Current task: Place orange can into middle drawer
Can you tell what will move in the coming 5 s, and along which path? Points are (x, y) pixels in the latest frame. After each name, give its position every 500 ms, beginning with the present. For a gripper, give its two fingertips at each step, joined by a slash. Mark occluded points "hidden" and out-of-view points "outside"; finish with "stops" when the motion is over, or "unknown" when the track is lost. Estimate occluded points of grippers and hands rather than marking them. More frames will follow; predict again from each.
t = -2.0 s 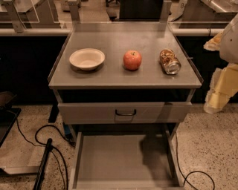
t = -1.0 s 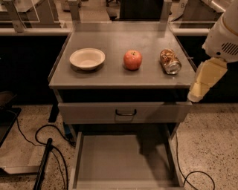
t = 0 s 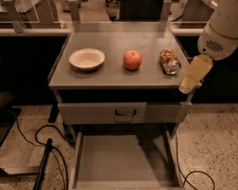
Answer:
robot gripper: (183, 91)/(208, 46) (171, 85)/(207, 49) (160, 75)/(202, 49) (156, 74)/(198, 50) (155, 66)/(199, 50) (156, 62)/(200, 50) (155, 60)/(197, 52) (154, 63)/(194, 54) (157, 64)/(190, 57) (163, 65)/(183, 60) (165, 65)/(182, 59)

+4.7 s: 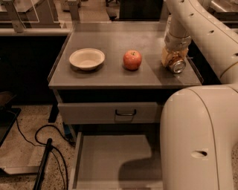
orange can: (174, 60) (174, 60) (177, 60) (182, 61) (192, 63) (195, 69) (200, 79) (200, 85) (195, 102) (189, 109) (176, 129)
robot gripper: (165, 65)/(182, 59) (165, 65)/(182, 59) (168, 65)/(185, 59) (173, 65)/(191, 59) (181, 67)/(200, 61) (184, 73)/(204, 67) (188, 83)/(209, 76) (187, 89)/(209, 82) (182, 106)/(204, 98) (177, 113)/(198, 106) (164, 131)/(184, 127)

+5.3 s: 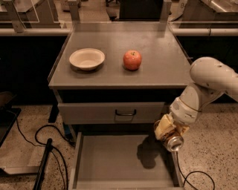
orange can: (169, 136) (167, 139) (164, 147) (160, 156) (156, 165) (151, 166) (147, 167) (143, 166) (140, 164) (137, 163) (134, 162)
robot gripper: (158, 138)/(178, 134) (156, 141)/(176, 138) (153, 147)/(173, 146) (150, 154)/(169, 157) (146, 161)/(164, 167) (142, 162)/(160, 169) (138, 163)/(156, 171) (135, 162)/(151, 170) (132, 160)/(147, 169) (129, 158)/(143, 168) (127, 157)/(141, 167)

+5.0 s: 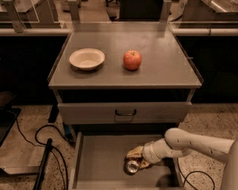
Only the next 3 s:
orange can: (134, 162) (130, 164) (128, 166) (126, 167) (126, 167) (125, 168) (121, 169)
robot gripper: (127, 157)/(141, 167) (124, 159)/(137, 170) (122, 161)/(134, 171) (120, 161)/(132, 172) (120, 161)/(132, 172) (119, 158)/(134, 174) (116, 150)/(138, 178)

